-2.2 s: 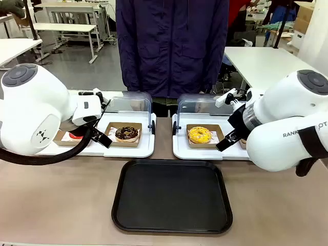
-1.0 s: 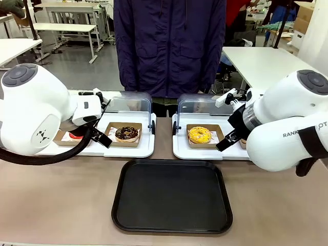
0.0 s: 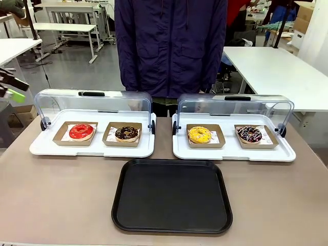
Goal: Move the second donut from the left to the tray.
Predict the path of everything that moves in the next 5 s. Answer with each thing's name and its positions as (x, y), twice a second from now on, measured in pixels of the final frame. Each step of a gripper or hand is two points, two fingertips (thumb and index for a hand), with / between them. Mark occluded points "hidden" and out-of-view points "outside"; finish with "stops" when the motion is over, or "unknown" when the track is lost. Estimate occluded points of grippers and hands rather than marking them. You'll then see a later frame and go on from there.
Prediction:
robot's left gripper: (22, 100)/(27, 88) (6, 98)/(15, 86) stops

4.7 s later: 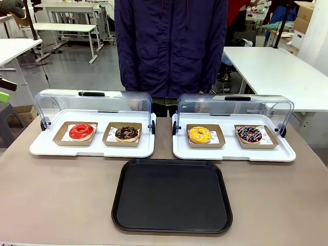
hand on the left: (140, 108)/(137, 113) (140, 108)/(137, 113) (141, 108)/(138, 113) (141, 108)/(138, 113) (140, 108)/(137, 113) (140, 108)/(137, 113) (140, 108)/(137, 113) (140, 108)/(137, 113) (140, 108)/(137, 113) (140, 108)/(137, 113) (137, 95)/(137, 103)

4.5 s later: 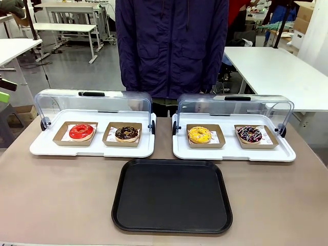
hand on the left: (140, 108)/(137, 113) (137, 95)/(137, 103) (134, 82)/(137, 93) (131, 77)/(134, 91) (128, 79)/(130, 93) (126, 81)/(126, 95) (124, 81)/(125, 96) (126, 79)/(125, 95) stops
hand on the right: (197, 108)/(199, 113) (197, 108)/(199, 113) (197, 108)/(199, 113) (194, 107)/(196, 113) (188, 106)/(190, 112) (183, 105)/(185, 110) (184, 105)/(186, 111) (199, 108)/(201, 113) (203, 108)/(205, 114) stops
robot's left gripper: (7, 99)/(15, 87) (7, 99)/(15, 87) (7, 99)/(15, 87) (7, 99)/(15, 87) (7, 99)/(15, 87) (7, 99)/(15, 87) (7, 99)/(15, 87) (28, 95)/(38, 82) (74, 106)/(86, 93) (100, 131)/(108, 117) (103, 137)/(110, 123)

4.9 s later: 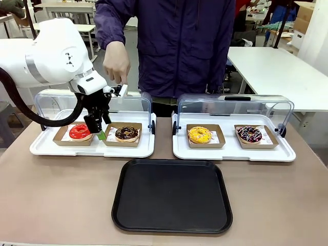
chocolate sprinkle donut in paper box: (124, 134) (124, 134) (124, 134) (124, 134) (124, 134) (124, 134) (124, 134) (124, 133) (124, 133) (124, 125) (125, 128)
hand on the left: (127, 77)/(125, 95) (127, 77)/(125, 95) (127, 77)/(125, 95) (127, 77)/(125, 95) (126, 77)/(125, 96) (126, 77)/(125, 96) (127, 78)/(126, 96) (133, 83)/(131, 94) (139, 88)/(136, 92) (144, 107)/(141, 112) (145, 107)/(142, 112)
robot's left gripper: (103, 138)/(109, 123) (104, 139)/(110, 124) (107, 147)/(112, 130) (107, 148)/(112, 131) (106, 149)/(111, 132) (111, 144)/(111, 143) (111, 145)/(112, 143) (110, 145)/(110, 144) (111, 145)/(111, 144) (110, 136)/(110, 135) (108, 139)/(108, 138)

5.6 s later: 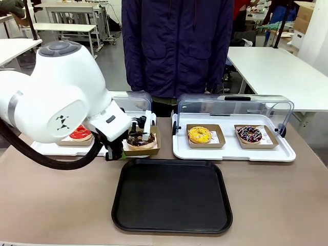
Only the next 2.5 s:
chocolate sprinkle donut in paper box: (139, 140) (157, 161) (162, 169) (166, 176) (171, 184) (171, 184)
robot's left gripper: (122, 155)/(122, 155) (140, 175)/(141, 175) (152, 193)/(152, 192) (154, 203)/(154, 202) (153, 215)/(156, 191) (150, 203)/(154, 182)

